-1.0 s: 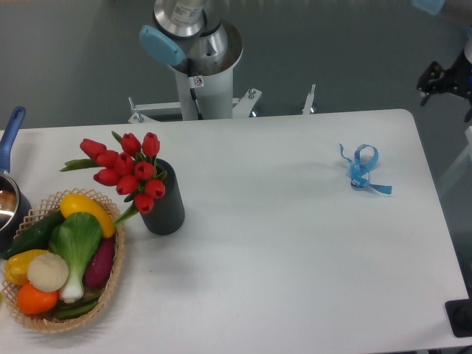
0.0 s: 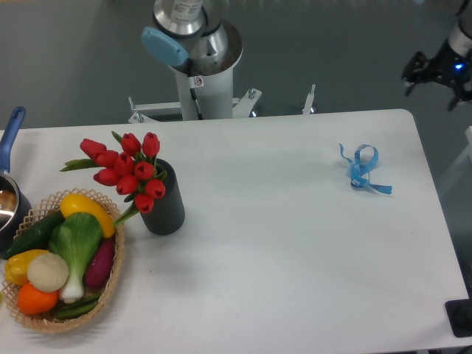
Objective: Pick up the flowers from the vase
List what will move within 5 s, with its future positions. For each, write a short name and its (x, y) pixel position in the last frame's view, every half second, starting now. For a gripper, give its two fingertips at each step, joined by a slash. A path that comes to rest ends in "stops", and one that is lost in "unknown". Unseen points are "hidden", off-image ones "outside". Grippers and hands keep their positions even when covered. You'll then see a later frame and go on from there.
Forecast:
red tulip bouquet: (127, 170) (127, 170) (127, 170) (127, 170) (127, 170) (127, 170) (126, 174) (125, 188) (123, 186) (123, 179) (113, 151)
gripper: (449, 106)/(409, 92) (385, 119)/(346, 103) (315, 132)/(274, 111) (239, 153)/(205, 124) (216, 166)/(184, 133) (182, 194)/(157, 158) (159, 194)/(136, 157) (144, 202)/(135, 185) (137, 192)/(137, 192) (139, 188)/(139, 188) (127, 166)/(127, 166)

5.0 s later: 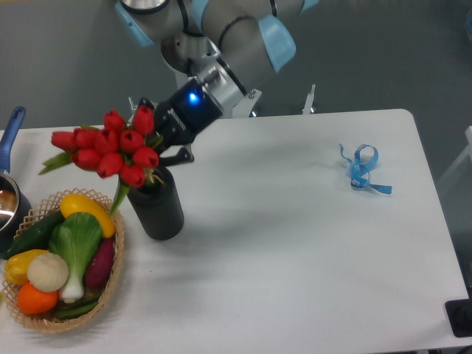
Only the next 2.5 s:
red tulip bouquet: (113, 151) (108, 117) (143, 97) (240, 121) (338, 144) (392, 158)
gripper: (127, 166)/(127, 166) (121, 137)/(121, 137) (149, 124)/(149, 124) (278, 140)/(278, 140) (363, 159)/(363, 159) (403, 139)/(403, 139)

